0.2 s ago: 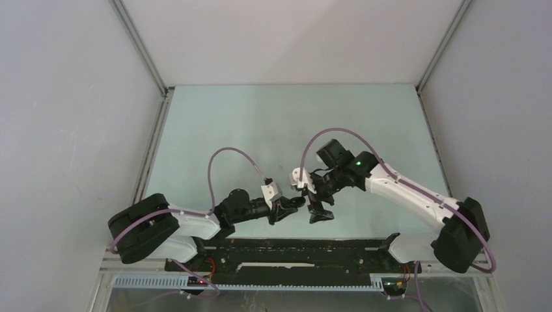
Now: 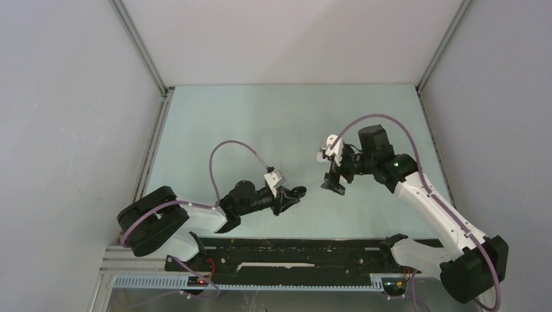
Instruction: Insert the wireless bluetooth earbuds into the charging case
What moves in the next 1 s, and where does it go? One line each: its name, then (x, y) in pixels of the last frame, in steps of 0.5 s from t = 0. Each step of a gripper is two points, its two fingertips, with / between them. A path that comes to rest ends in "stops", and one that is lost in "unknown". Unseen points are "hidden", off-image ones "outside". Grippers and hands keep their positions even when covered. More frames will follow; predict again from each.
black earbud charging case: (298, 191) (314, 184) (325, 179)
robot's left gripper: (298, 196)/(299, 198) (320, 190)/(323, 189) (298, 186)/(315, 185)
robot's right gripper: (321, 186)/(327, 160) (329, 162)/(347, 145) (332, 158)/(351, 142)

